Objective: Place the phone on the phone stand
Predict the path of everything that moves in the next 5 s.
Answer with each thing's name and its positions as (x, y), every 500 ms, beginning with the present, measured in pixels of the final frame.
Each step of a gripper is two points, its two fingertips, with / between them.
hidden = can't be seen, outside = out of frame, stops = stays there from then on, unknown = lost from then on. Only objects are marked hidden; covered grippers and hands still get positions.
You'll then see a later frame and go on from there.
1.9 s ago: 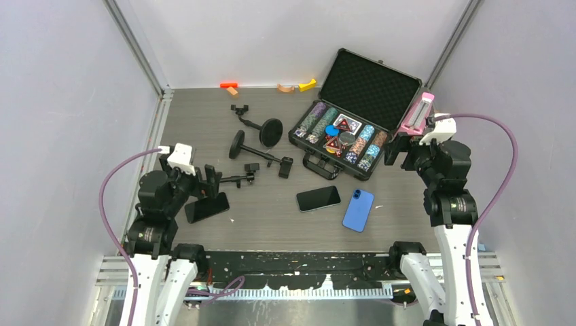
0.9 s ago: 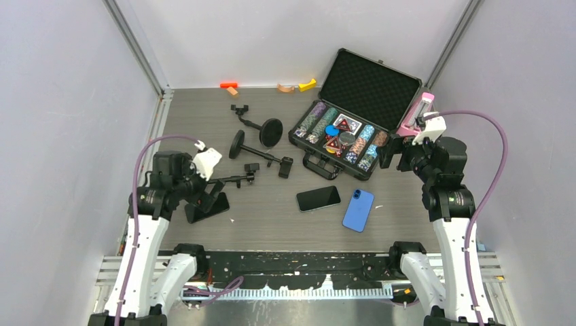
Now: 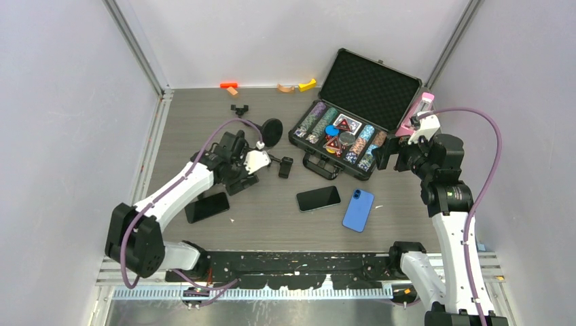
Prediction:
black phone stand with round base: (225, 180) (225, 180) (224, 180) (229, 181) (249, 187) (251, 186) (246, 183) (244, 181) (246, 179) (248, 177) (257, 183)
left gripper: (230, 194)/(256, 179) (231, 191)/(255, 181) (232, 187)/(248, 179) (237, 183)/(251, 172) (257, 184)/(272, 171) (259, 184)/(272, 169) (247, 194)/(256, 178) (240, 194)/(249, 178) (238, 187)/(249, 169) (239, 181)/(252, 164) (253, 177)/(266, 164)
right gripper: (379, 169)/(378, 147) (378, 170)/(375, 149) (377, 171)/(374, 151) (377, 171)/(373, 151) (377, 171)/(372, 152) stops

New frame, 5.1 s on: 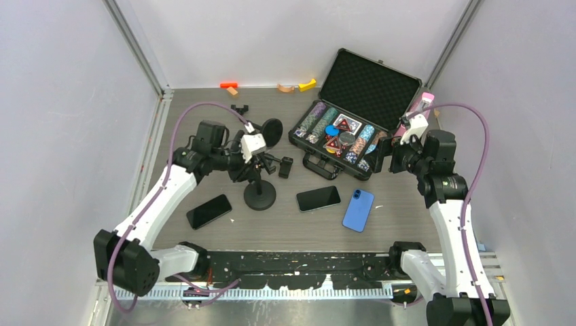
left gripper: (255, 176)/(267, 164) (251, 180)/(264, 170) (239, 188)/(260, 175) (238, 187)/(258, 174) (233, 192)/(254, 177) (228, 198)/(250, 180) (225, 202)/(246, 183) (231, 196)/(248, 177) (234, 187)/(249, 166) (228, 190)/(245, 168) (219, 198)/(241, 178)
right gripper: (375, 172)/(368, 156) (357, 173)/(345, 159) (317, 175)/(301, 164) (294, 162)/(282, 162) (285, 164)/(273, 162) (277, 165)/(263, 163) (272, 165)/(259, 164) (273, 165)/(261, 163) (278, 169)/(266, 162) (281, 175)/(267, 162) (282, 182)/(267, 162)

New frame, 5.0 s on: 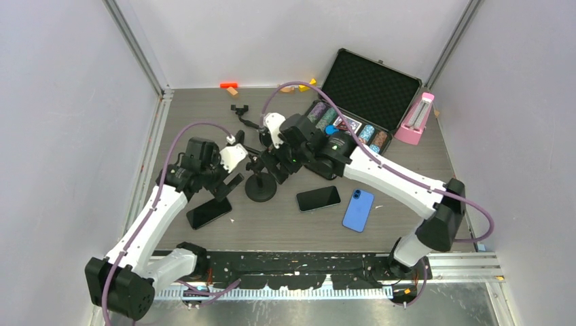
black phone: (209, 212) (209, 212) (209, 212) (209, 212) (209, 212) (209, 213) (209, 214) (211, 211) (213, 196) (214, 173) (218, 171)
left gripper: (220, 198)/(241, 177) (214, 214)/(238, 198) (216, 219)/(239, 205) (216, 221)/(239, 206) (214, 222)/(238, 206) (212, 222)/(235, 207) (212, 222)/(233, 205) (207, 223)/(232, 202) (206, 212)/(231, 187) (206, 192)/(230, 163) (211, 190)/(232, 162)
right gripper: (282, 182)/(266, 162) (306, 183)/(290, 164) (313, 182)/(299, 168) (315, 181)/(301, 171) (316, 182)/(301, 172) (316, 182)/(301, 172) (316, 182)/(301, 172) (305, 166)/(291, 159) (286, 155)/(272, 149) (262, 147)/(247, 140) (252, 153)/(237, 147)

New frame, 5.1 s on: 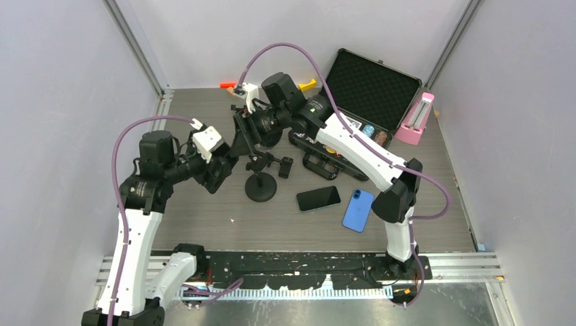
black phone: (219, 171) (222, 167) (227, 162) (238, 151) (264, 119) (281, 97) (280, 98) (280, 102) (286, 113) (301, 142) (311, 167)
left gripper: (212, 190)/(232, 162) (214, 188)/(230, 161) (214, 185)/(226, 156) (218, 179)/(226, 156) (241, 141)/(247, 129) (261, 113)/(265, 109) (265, 114)/(269, 111) (267, 118)/(271, 114) (273, 124)/(276, 121) (285, 148)/(288, 143) (293, 170)/(296, 165)
right gripper: (249, 154)/(235, 150) (244, 155)/(233, 152) (245, 153)/(238, 150) (252, 148)/(246, 145) (277, 120)/(273, 117) (293, 100)/(291, 97) (292, 103)/(290, 99) (292, 107)/(290, 104) (302, 119)/(299, 116) (315, 144)/(313, 140) (317, 169)/(314, 164)

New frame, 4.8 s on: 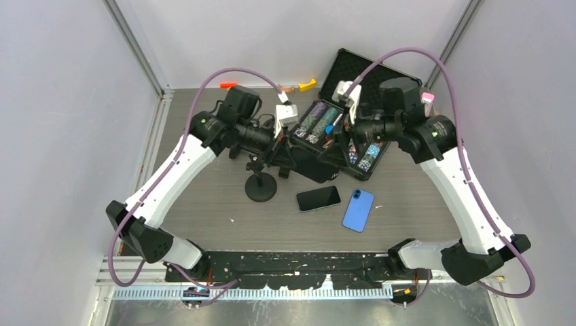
black phone: (311, 164) (311, 170) (312, 175) (313, 154) (308, 140) (305, 135) (303, 136) (299, 139) (295, 140) (287, 143) (275, 152)
left gripper: (293, 167)/(296, 162) (293, 173)/(296, 168) (292, 174)/(295, 168) (293, 148)/(293, 136) (295, 136)/(298, 131) (298, 132)/(301, 128) (300, 133)/(302, 130) (297, 137)/(300, 133) (295, 140)/(297, 136) (287, 143)/(289, 139) (275, 153)/(278, 149)
right gripper: (320, 160)/(318, 156) (312, 179)/(310, 174) (308, 173)/(305, 169) (311, 151)/(309, 148) (310, 136)/(307, 133) (307, 131)/(305, 127) (306, 132)/(303, 128) (307, 141)/(304, 137) (307, 149)/(304, 145) (308, 156)/(307, 149) (301, 162)/(295, 149)

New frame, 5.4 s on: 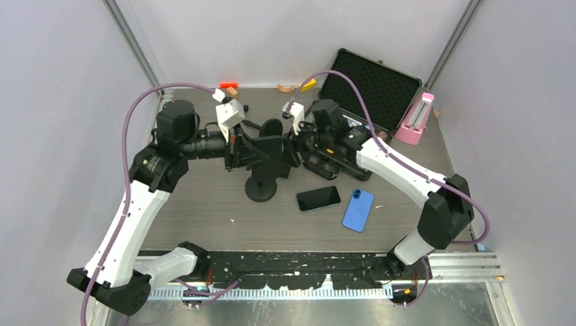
black phone: (267, 159) (267, 161) (267, 164) (272, 167) (276, 170) (278, 171) (276, 171) (275, 168) stops
left gripper: (267, 160)/(270, 157) (267, 162)/(269, 159) (267, 164)/(270, 161) (271, 168)/(273, 164) (276, 171)/(278, 168) (279, 173)/(282, 170) (276, 173)/(279, 169) (274, 170)/(277, 166) stops
right gripper: (295, 167)/(286, 149) (290, 165)/(279, 149) (286, 164)/(274, 149) stops

